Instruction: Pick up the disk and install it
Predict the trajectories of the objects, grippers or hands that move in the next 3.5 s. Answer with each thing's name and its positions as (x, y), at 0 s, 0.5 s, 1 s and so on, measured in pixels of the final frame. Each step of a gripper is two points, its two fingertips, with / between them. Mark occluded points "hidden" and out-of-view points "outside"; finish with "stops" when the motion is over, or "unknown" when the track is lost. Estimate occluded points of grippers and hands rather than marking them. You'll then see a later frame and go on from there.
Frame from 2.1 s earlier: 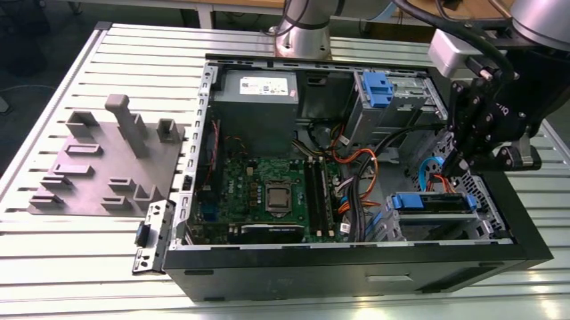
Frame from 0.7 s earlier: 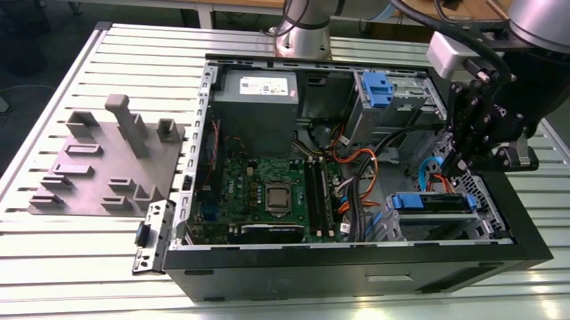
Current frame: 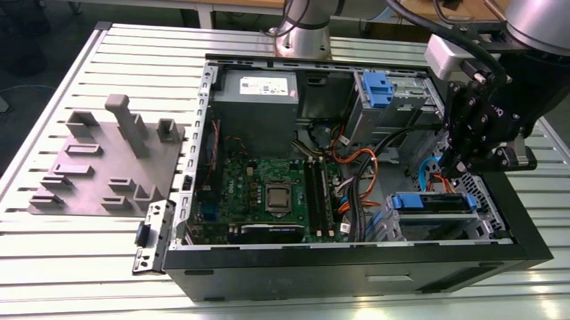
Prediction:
gripper: (448, 168)/(451, 173) (445, 165)/(450, 175) (442, 166)/(447, 176) (441, 168)/(444, 176) (442, 172)/(443, 176) (440, 176)/(442, 180) (439, 177)/(441, 181) (438, 181)/(440, 185)

